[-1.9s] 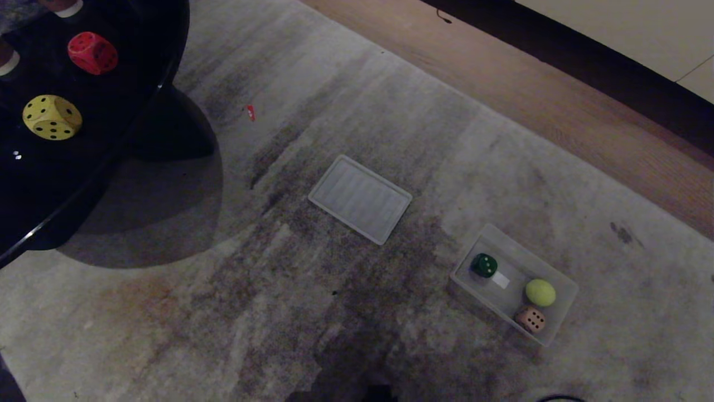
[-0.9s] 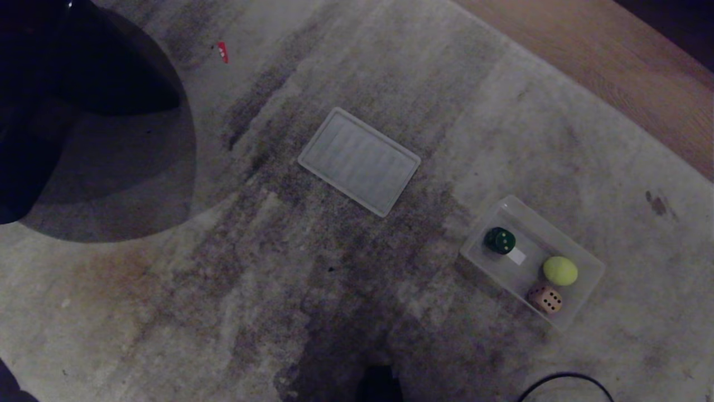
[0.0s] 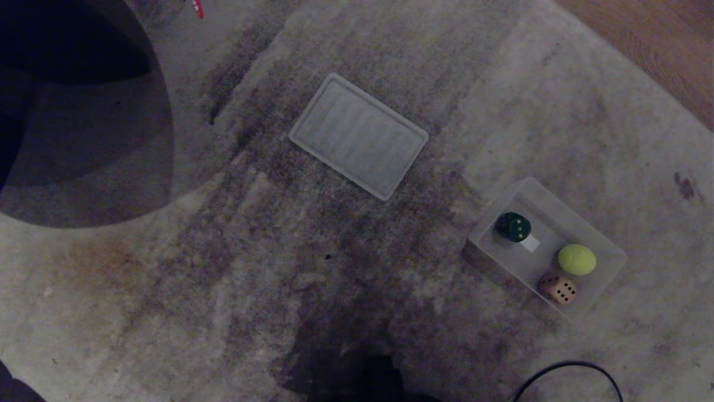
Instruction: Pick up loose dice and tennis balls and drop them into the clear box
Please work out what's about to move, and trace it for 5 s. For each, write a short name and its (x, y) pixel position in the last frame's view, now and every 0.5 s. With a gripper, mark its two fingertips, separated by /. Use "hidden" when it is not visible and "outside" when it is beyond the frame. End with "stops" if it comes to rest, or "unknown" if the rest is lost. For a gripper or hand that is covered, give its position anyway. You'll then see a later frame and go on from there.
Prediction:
yellow-green tennis ball: hidden hidden hidden (571, 253) (544, 252) (547, 253) (546, 254) (546, 254) (546, 254) (546, 254) (538, 259)
right gripper: outside outside outside (551, 243)/(560, 259) (562, 256)/(568, 268) (608, 294)/(609, 298) outside outside outside outside outside

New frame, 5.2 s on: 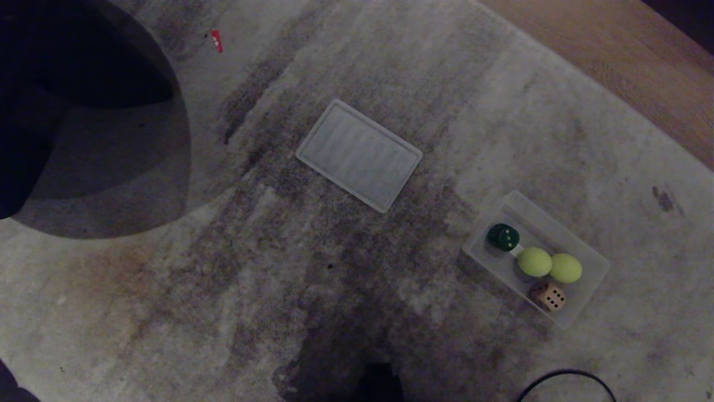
yellow-green tennis ball: (534, 262) (525, 273) (516, 284) (509, 296) (504, 309) (500, 323) (497, 336) (495, 351) (494, 362) (499, 368) (505, 372)
yellow die: hidden hidden (37, 111) (83, 131) (117, 149) (144, 167) (166, 184) (183, 200) (192, 211) (203, 212) (248, 201)

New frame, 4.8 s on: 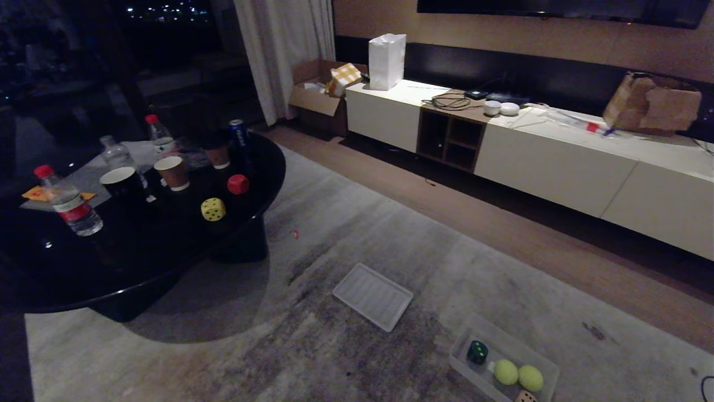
yellow die: (213, 209) (300, 189) (379, 183) (450, 186) (472, 200) (481, 217) (494, 240) (513, 274) (532, 308) (537, 309) (541, 309)

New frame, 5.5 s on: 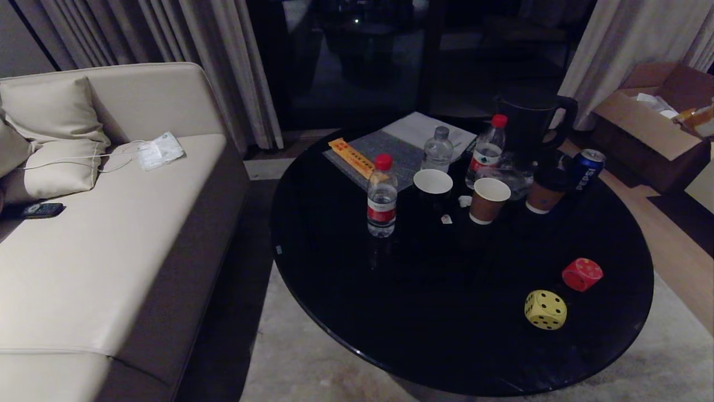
yellow die: (546, 309) (559, 309) (568, 308) (568, 308) (568, 308) (568, 308) (568, 308) (568, 308) (574, 308) (579, 307) (605, 312)
right gripper: outside outside outside outside (634, 338)/(640, 341) (582, 314)/(591, 316) (549, 291)/(576, 298) (537, 295)/(582, 306) (544, 296)/(587, 306) (550, 298)/(592, 306) (574, 301)/(611, 310)

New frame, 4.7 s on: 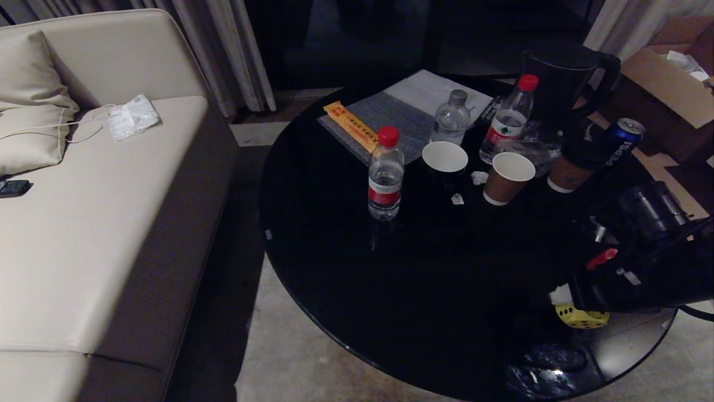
yellow die: (581, 307) (625, 324) hidden hidden hidden hidden hidden hidden hidden hidden hidden
right gripper: (552, 298)/(594, 306) (594, 312)/(626, 321) outside outside outside outside outside outside outside outside outside

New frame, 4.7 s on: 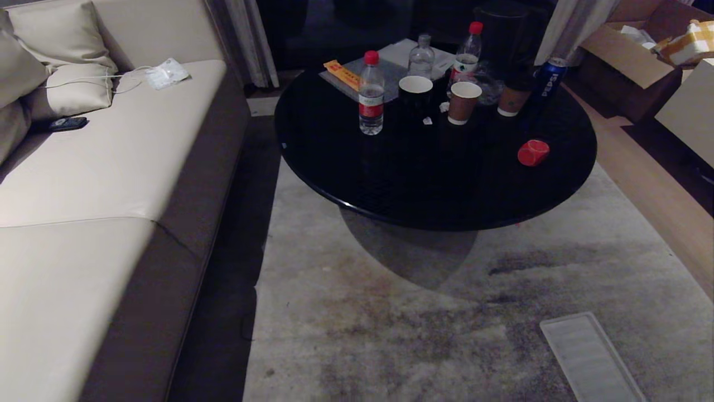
yellow-green tennis ball: hidden hidden hidden hidden hidden (543, 349) (486, 313) (481, 303) (483, 289) (489, 276) (495, 263)

